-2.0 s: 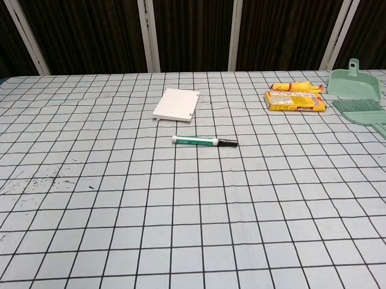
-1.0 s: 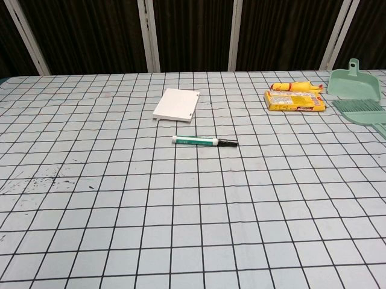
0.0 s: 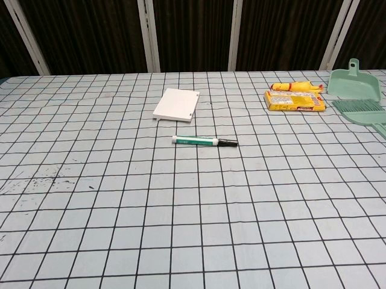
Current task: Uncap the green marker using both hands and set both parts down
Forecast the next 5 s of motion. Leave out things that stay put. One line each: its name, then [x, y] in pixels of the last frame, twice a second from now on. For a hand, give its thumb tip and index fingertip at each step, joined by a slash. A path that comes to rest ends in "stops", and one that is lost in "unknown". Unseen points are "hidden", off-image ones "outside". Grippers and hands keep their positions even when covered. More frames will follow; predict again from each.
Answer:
left robot hand: outside [29, 48]/[55, 13] [57, 69]/[78, 42] [108, 117]/[121, 101] [148, 134]/[160, 119] [173, 138]/[183, 126] [185, 142]/[194, 128] [190, 140]/[197, 128] [191, 146]/[197, 135] stops

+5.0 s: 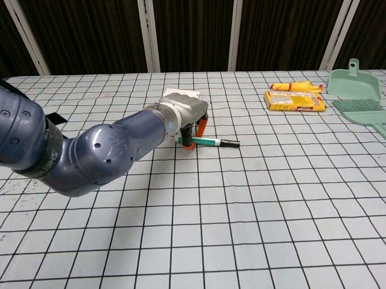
green and white marker: [201, 141] [202, 134] [207, 107] [211, 43] [185, 3] [154, 6] [162, 23] [180, 32] [191, 37] [203, 49] [221, 54]
black marker cap: [230, 143] [230, 140] [239, 109] [251, 45] [231, 4] [199, 7] [203, 23] [222, 31] [232, 35] [244, 48] [262, 52]
left robot hand: [193, 147]/[198, 137] [194, 138]/[198, 129] [200, 112]/[204, 102] [203, 50]/[207, 39] [176, 10]/[182, 0] [145, 12]/[151, 3] [153, 29]/[158, 16] [172, 39]/[176, 26] [182, 44]/[186, 31] [195, 56]/[198, 43] [212, 61]/[215, 48]
right robot hand: outside outside outside outside outside outside outside outside [365, 35]/[353, 0] [332, 44]/[317, 12] [311, 46]/[306, 23]

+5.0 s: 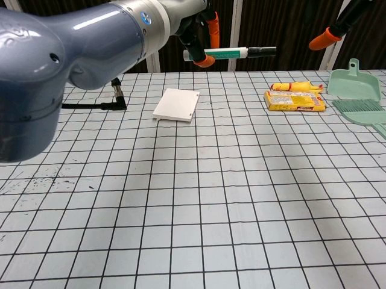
green and white marker: [221, 54] [232, 58] [240, 64] [245, 65] [249, 66] [251, 66] [248, 66] [238, 64] [203, 87] [185, 113] [183, 141]
black marker cap: [262, 52] [274, 58] [282, 63] [287, 65] [291, 65] [293, 66] [295, 67] [303, 70] [318, 82] [316, 112] [307, 148]
left robot hand: [212, 61]/[215, 48] [224, 65]/[227, 52] [231, 70]/[234, 58] [237, 73]/[239, 60] [241, 72]/[242, 60] [242, 72]/[244, 60] [239, 72]/[240, 60] [229, 70]/[231, 58] [193, 93]/[197, 82] [173, 113]/[178, 101] [165, 111]/[175, 93]
right robot hand: [311, 46]/[306, 23] [301, 57]/[300, 38] [296, 63]/[296, 47] [291, 66]/[292, 53] [289, 69]/[290, 57] [291, 71]/[292, 60] [295, 72]/[297, 62] [305, 74]/[309, 65] [320, 88]/[323, 78] [324, 112]/[323, 98] [343, 123]/[327, 82]

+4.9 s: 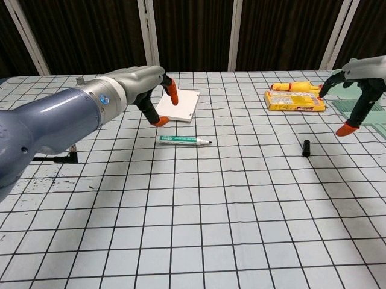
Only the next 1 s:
left robot hand: [167, 120]/[176, 104] [156, 75]/[171, 51] outside
right robot hand: [338, 134]/[321, 96] [364, 78]/[349, 25] outside

